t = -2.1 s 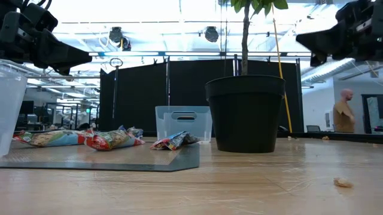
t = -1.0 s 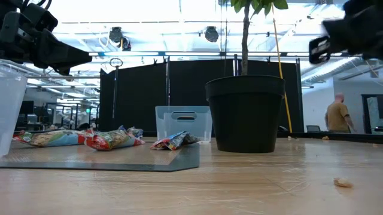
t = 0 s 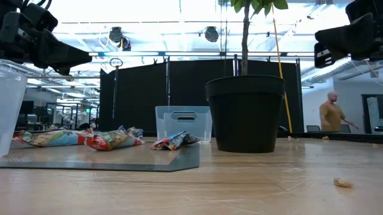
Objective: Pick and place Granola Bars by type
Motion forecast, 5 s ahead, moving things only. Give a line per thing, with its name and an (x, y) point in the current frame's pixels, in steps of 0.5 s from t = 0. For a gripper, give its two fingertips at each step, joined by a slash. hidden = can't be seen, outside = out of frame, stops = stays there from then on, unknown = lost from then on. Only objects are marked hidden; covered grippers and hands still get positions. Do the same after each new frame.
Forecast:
blue granola bar: (81, 133) (81, 133) (81, 133) (81, 133) (81, 133) (81, 133) (81, 133) (82, 132) (84, 131) (85, 129) (99, 116)
robot's left gripper: (91, 56)/(88, 54) (91, 56)/(88, 54) (91, 56)/(88, 54) (92, 52)/(88, 49) (87, 66)/(89, 63) (81, 101)/(92, 100) (62, 122)/(72, 124) (56, 130)/(65, 134) (57, 136)/(67, 139) (61, 137)/(62, 137) (77, 127)/(77, 127)
robot's right gripper: (314, 40)/(314, 40) (311, 50)/(311, 50) (308, 52)/(308, 52) stops

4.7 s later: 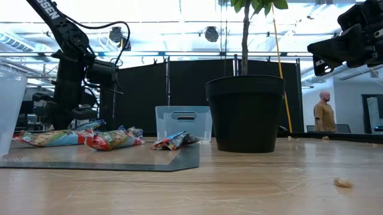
blue granola bar: (86, 127) (108, 109) (144, 65) (171, 56) (184, 93) (184, 120) (184, 135) stops
robot's left gripper: (63, 136)/(63, 136) (94, 117)/(94, 117) (149, 69)/(149, 69) (165, 71)/(165, 71) (174, 106)/(174, 106) (173, 117)/(173, 117) (173, 116)/(173, 116) (148, 83)/(148, 83) (121, 107)/(123, 107) (121, 120)/(131, 118) (126, 121)/(136, 117)

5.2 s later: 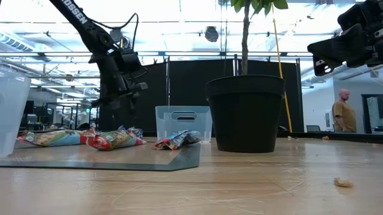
translucent white plastic container: (11, 110) (11, 110) (11, 110) (11, 110) (11, 110) (4, 105) hidden hidden hidden hidden hidden
robot's left gripper: (126, 121)/(136, 118) (134, 120)/(144, 116) (133, 101)/(143, 99) (129, 125)/(139, 125) (125, 125)/(135, 125) (126, 125)/(135, 125) (132, 122)/(137, 121) (123, 102)/(123, 102) (128, 95)/(128, 95) (127, 93)/(128, 93) (142, 93)/(142, 93)

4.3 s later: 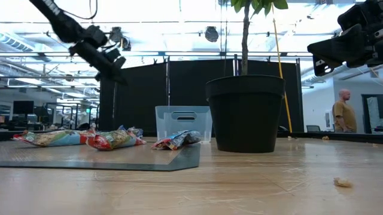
blue and tan granola bar: (119, 134) (119, 134) (119, 134) (120, 134) (126, 134) (132, 135) (132, 135) (132, 136) (124, 131) (148, 100) (179, 95)
robot's left gripper: (129, 83)/(129, 83) (135, 93)/(135, 93) (137, 109)/(137, 109) (126, 106)/(126, 106) (113, 131)/(113, 131) (134, 123)/(134, 123) (140, 121)/(139, 122) (140, 130)/(139, 133) (135, 136)/(134, 137) (146, 99)/(146, 100) (194, 73)/(194, 73)

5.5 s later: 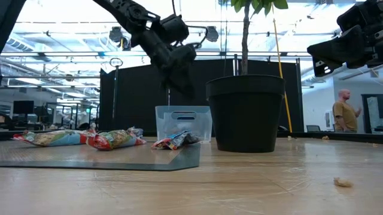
robot's left gripper: (193, 96)/(195, 93) (159, 62)/(163, 61) (132, 70)/(136, 69) (124, 102)/(128, 102) (132, 114)/(136, 113) (133, 114)/(136, 114) (122, 126)/(128, 126) (127, 128)/(133, 126) (129, 127)/(136, 124) (128, 127)/(134, 125) (128, 128)/(133, 127)

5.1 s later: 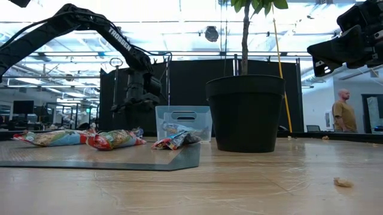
blue granola bar: (135, 133) (138, 133) (142, 132) (146, 132) stops
robot's left gripper: (129, 129)/(134, 127) (133, 129)/(137, 127) (139, 128)/(139, 127) (149, 107)/(149, 107) (156, 109)/(159, 108) (149, 123)/(158, 121) (149, 119)/(159, 117) (144, 117)/(154, 115) (136, 115)/(139, 114) (170, 117)/(170, 117) (198, 109)/(198, 109)

